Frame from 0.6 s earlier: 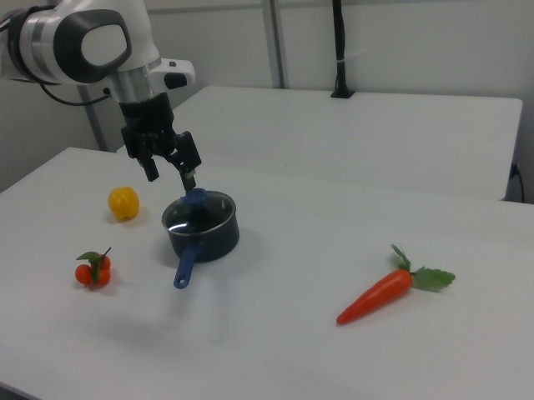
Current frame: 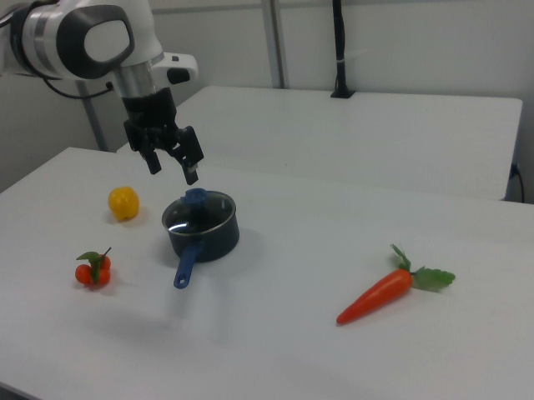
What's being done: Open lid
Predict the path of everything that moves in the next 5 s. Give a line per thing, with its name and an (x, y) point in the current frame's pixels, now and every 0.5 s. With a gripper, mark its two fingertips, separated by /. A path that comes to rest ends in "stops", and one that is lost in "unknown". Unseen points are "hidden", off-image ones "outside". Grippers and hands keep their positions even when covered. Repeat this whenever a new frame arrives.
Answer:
gripper: (193, 182)/(159, 173) (214, 168)/(181, 161) (206, 184)/(172, 180) (209, 197)/(176, 193) (211, 200)/(180, 196) (209, 200)/(183, 197) stops

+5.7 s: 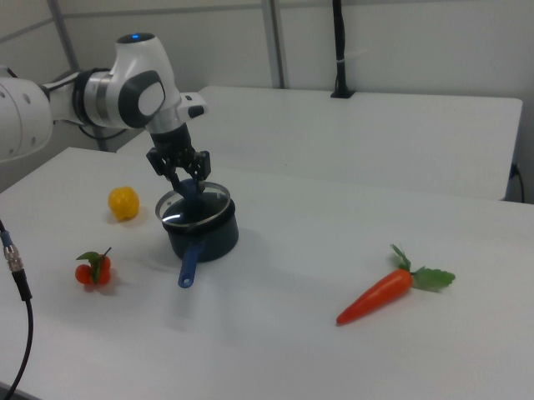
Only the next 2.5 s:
glass lid with blue knob: (193, 203) (223, 213) (248, 250) (261, 287) (262, 293) (264, 296)
gripper: (201, 192)/(180, 190) (223, 189)/(201, 185) (267, 241)/(245, 233) (270, 279)/(248, 270) (273, 284)/(252, 275) (278, 282)/(247, 270)

